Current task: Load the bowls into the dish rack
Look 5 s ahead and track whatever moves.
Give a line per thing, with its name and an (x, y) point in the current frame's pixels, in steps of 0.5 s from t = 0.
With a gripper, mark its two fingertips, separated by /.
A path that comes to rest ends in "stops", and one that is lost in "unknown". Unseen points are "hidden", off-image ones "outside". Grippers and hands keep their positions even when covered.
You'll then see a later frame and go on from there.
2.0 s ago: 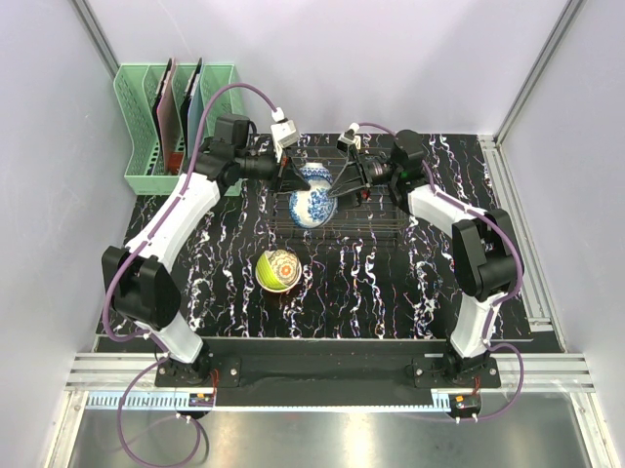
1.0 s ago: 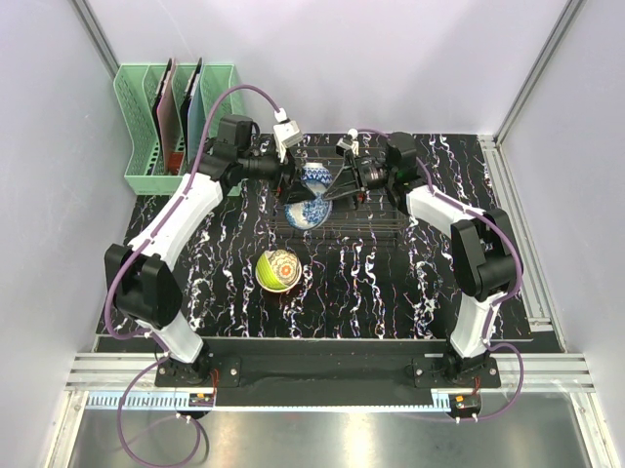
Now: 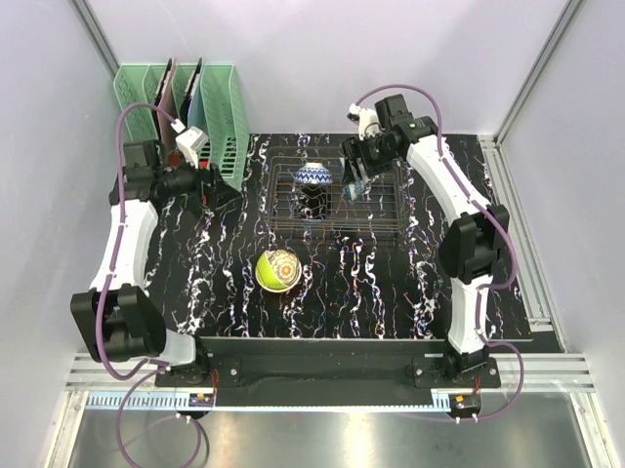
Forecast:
blue floral bowl: (353, 181) (348, 184) (335, 191) (322, 199) (316, 203) (315, 206) stops
robot's left gripper: (219, 179)/(239, 192) (210, 190)/(231, 201) (203, 200)/(225, 209) (204, 205)/(224, 214) (202, 209)/(223, 217) (203, 209)/(223, 217) (204, 211)/(223, 219) (205, 213)/(224, 222) (206, 217)/(225, 226) (239, 232)/(255, 253) (258, 238)/(275, 256)
robot's right gripper: (344, 183)/(363, 177) (334, 203)/(347, 183) (330, 207)/(338, 184) (318, 206)/(324, 183) (314, 210)/(319, 186) (319, 220)/(321, 196) (320, 221)/(319, 197) (318, 220)/(318, 189) (310, 199)/(314, 166) (328, 180)/(345, 153) (360, 204)/(380, 180)

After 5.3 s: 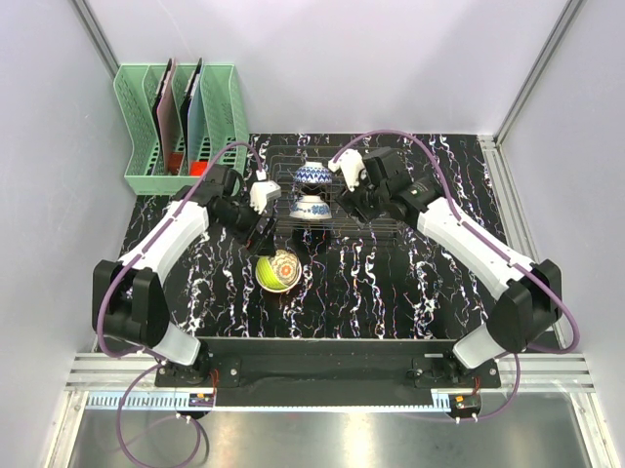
small beige bowl with orange flower pattern: (283, 267) (283, 267) (283, 267) (282, 267) (284, 268) (288, 263) (291, 252) (293, 238) (293, 231) stops
robot's left gripper: (258, 236)/(275, 254) (254, 240)/(272, 258) (253, 243)/(271, 262) (250, 240)/(267, 260) (247, 238)/(265, 258) (246, 240)/(264, 260) (248, 239)/(265, 259) (260, 231)/(275, 251) (267, 214)/(282, 232) (278, 223)/(280, 224) (281, 225)/(282, 227)
robot's right gripper: (350, 215)/(365, 198) (313, 236)/(321, 228) (303, 252)/(311, 244) (294, 262)/(302, 255) (291, 264)/(295, 260) (298, 255)/(298, 255) (301, 240)/(301, 240) (307, 223)/(307, 223) (307, 218)/(307, 218) stops

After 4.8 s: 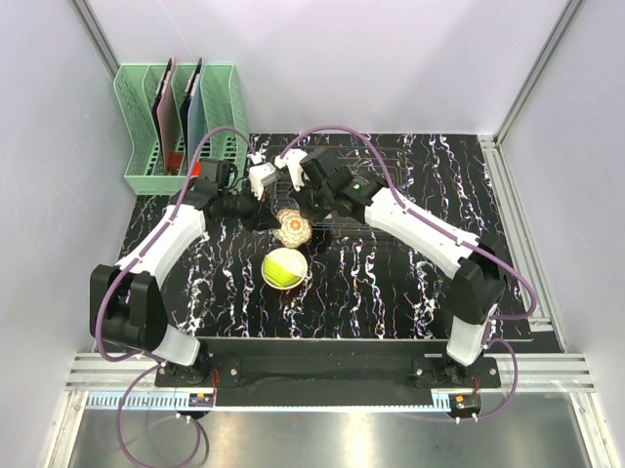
small beige bowl with orange flower pattern: (293, 228) (292, 239) (289, 237) (290, 235) (292, 236) (293, 237) (292, 238) (292, 238) (292, 240) (292, 242) (311, 223)
robot's left gripper: (280, 223)/(281, 225) (280, 234)/(282, 235) (279, 229)/(280, 229) (279, 226)/(280, 226) (283, 226)/(283, 226) (285, 228)/(285, 229) (285, 228)/(285, 229) (285, 229)/(285, 229) (284, 229)/(284, 230) (279, 218)/(288, 234) (239, 202)/(259, 224)
robot's right gripper: (304, 214)/(304, 214) (302, 225)/(302, 225) (297, 228)/(301, 224) (282, 238)/(299, 216) (299, 215)/(316, 199) (293, 229)/(305, 220) (295, 234)/(304, 228) (295, 235)/(303, 229) (294, 239)/(300, 236) (294, 241)/(300, 237) (310, 226)/(321, 218)

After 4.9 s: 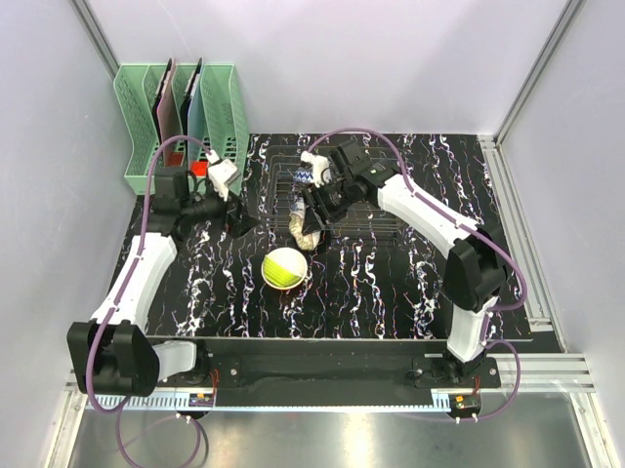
small beige bowl with orange flower pattern: (305, 231) (334, 197) hidden hidden hidden hidden hidden (378, 182) (379, 185) (380, 188) hidden
robot's left gripper: (241, 200)/(261, 221) (244, 218)/(262, 240) (269, 243)/(282, 262) (267, 237)/(281, 257) (262, 247)/(278, 267) (262, 240)/(278, 260) (262, 235)/(277, 256) (261, 239)/(275, 262) (260, 240)/(274, 264) (268, 246)/(278, 271) (274, 260)/(281, 278)
robot's right gripper: (304, 232)/(314, 226) (326, 199)/(339, 188) (350, 182)/(362, 170) (364, 180)/(375, 168) (366, 182)/(377, 171) (373, 180)/(385, 169) (374, 184)/(384, 174) (372, 186)/(382, 175) (367, 198)/(381, 181) (368, 200)/(384, 182) (367, 193)/(386, 175)

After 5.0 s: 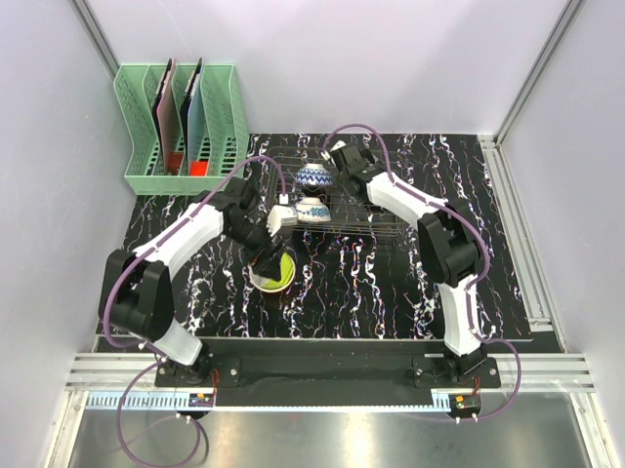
lime green bowl with white interior: (275, 270) (279, 259) (270, 257) (267, 253) (266, 256) (265, 258) (263, 259) (264, 264) stops
round orange bowl with cream interior: (272, 272) (277, 261) (268, 262) (266, 262) (264, 262) (263, 262) (263, 262) (264, 268) stops
robot's left gripper: (273, 259)/(281, 279) (279, 271)/(279, 271) (266, 271)/(266, 271) (261, 271)/(261, 271) (260, 261)/(265, 289) (244, 240)/(260, 266) (237, 250)/(256, 267) (241, 263)/(253, 272) (250, 251)/(254, 256) (262, 251)/(264, 254) (261, 253)/(261, 253)

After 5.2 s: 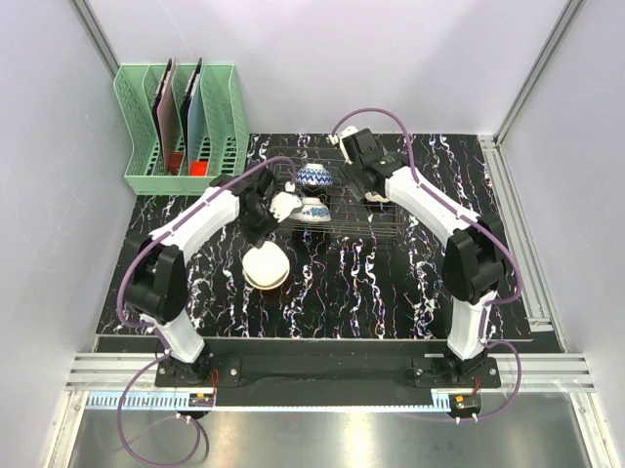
lime green bowl with white interior: (266, 263) (267, 250) (291, 228) (305, 228) (309, 230) (308, 230) (305, 231) (303, 231) (305, 230) (334, 198) (363, 173)
robot's left gripper: (260, 246)/(260, 246) (261, 232)/(261, 232) (285, 210)/(285, 210) (299, 206)/(299, 206) (305, 208)/(305, 208) (304, 207)/(304, 207) (301, 207)/(301, 207) (300, 205)/(301, 207) (272, 179)/(292, 207) (243, 196)/(265, 220) (243, 240)/(259, 264)
robot's right gripper: (363, 189)/(386, 172) (338, 199)/(363, 185) (320, 208)/(331, 205) (318, 213)/(323, 218) (313, 224)/(316, 230) (313, 224)/(315, 229) (314, 225)/(315, 230) (314, 225)/(315, 230) (313, 227)/(316, 231) (333, 202)/(344, 196) (362, 182)/(376, 170)

